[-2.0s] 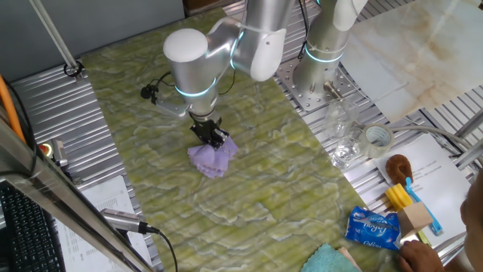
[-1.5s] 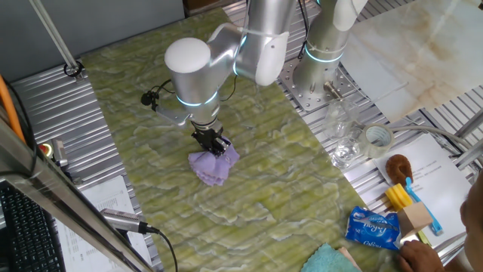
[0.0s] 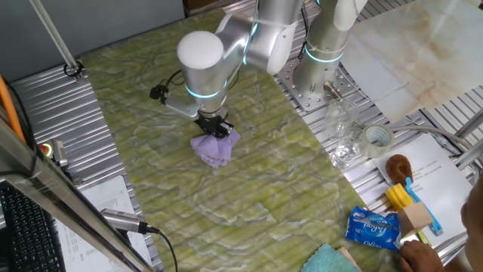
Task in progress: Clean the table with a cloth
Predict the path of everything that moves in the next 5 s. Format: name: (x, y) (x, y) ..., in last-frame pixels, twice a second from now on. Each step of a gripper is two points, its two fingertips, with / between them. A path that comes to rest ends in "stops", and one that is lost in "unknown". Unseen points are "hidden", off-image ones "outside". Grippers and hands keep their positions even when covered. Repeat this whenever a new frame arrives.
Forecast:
purple cloth: (215, 146) (219, 141) (220, 139) (221, 139) (222, 140) (221, 132) (217, 128) (217, 133) (219, 142) (220, 148) (220, 148)
gripper: (216, 136)/(214, 135) (219, 132)/(217, 131) (221, 129)/(219, 128) (222, 129)/(220, 128) (224, 131)/(222, 129) (223, 123)/(221, 122) (217, 117)/(215, 116) (217, 124)/(215, 123) (221, 135)/(219, 134) (222, 140)/(221, 139) (222, 140)/(220, 139)

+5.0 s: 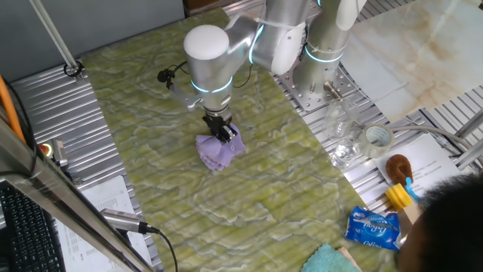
purple cloth: (220, 148) (217, 139) (217, 128) (220, 114) (222, 104) (223, 97) (222, 93) (221, 95) (220, 97) (218, 99) (215, 100)
gripper: (222, 140)/(220, 139) (219, 130)/(218, 129) (219, 117)/(217, 116) (221, 102)/(219, 101) (222, 93)/(220, 92) (223, 87)/(221, 87) (223, 82)/(221, 81) (222, 85)/(220, 85) (220, 87)/(218, 86) (216, 91)/(214, 90) (215, 91)/(213, 90)

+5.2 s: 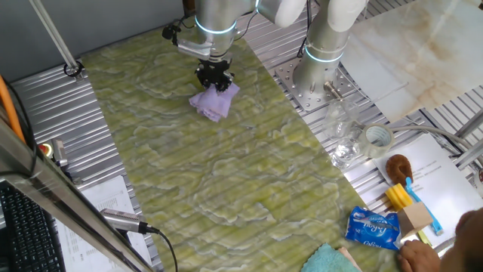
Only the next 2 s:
gripper: (216, 91)/(211, 90) (218, 92)/(206, 90) (224, 90)/(202, 86) (219, 91)/(204, 85) (209, 86)/(207, 85)

